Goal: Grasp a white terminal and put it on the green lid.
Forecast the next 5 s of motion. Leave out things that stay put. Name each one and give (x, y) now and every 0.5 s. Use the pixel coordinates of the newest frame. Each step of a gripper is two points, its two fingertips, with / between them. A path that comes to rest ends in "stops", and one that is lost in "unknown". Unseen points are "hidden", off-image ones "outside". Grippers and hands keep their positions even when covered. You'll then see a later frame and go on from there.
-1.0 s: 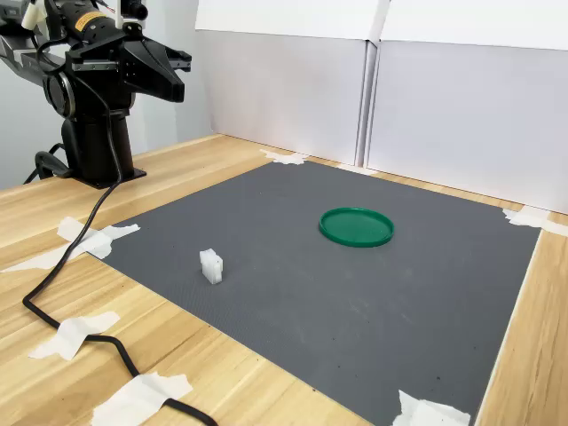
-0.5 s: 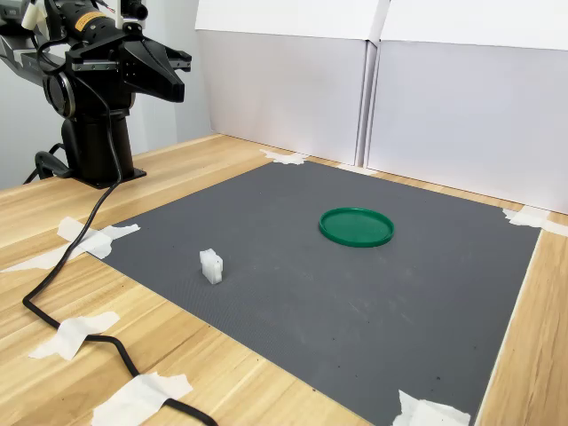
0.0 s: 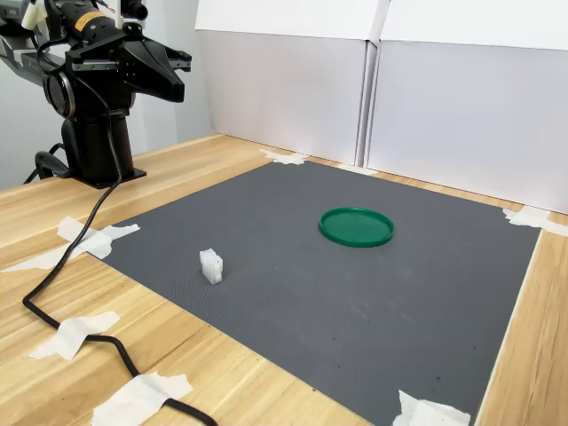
white terminal: (211, 266) (211, 266) (211, 266) (211, 266) (211, 266) (211, 266) (211, 266) (211, 266) (211, 266) (271, 235) (331, 203)
black gripper: (179, 94)/(183, 92) (180, 85)/(184, 84) (176, 90)/(182, 88) (169, 96)/(186, 94) (163, 108)/(193, 105) (170, 138)/(203, 130) (164, 184)/(203, 170) (195, 259)/(226, 231) (202, 284)/(231, 256) (265, 249)/(284, 229) (327, 214)/(337, 202)

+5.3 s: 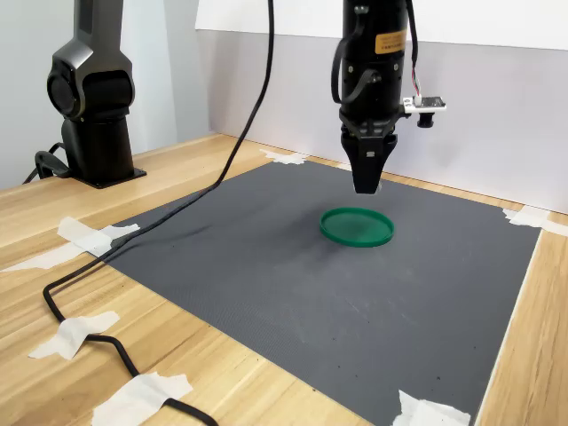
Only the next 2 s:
white terminal: (367, 185) (358, 201) (350, 215) stops
black gripper: (365, 193)/(369, 186) (360, 211)/(366, 199) (346, 207)/(353, 192) (290, 116)/(296, 109) (245, 43)/(251, 43)

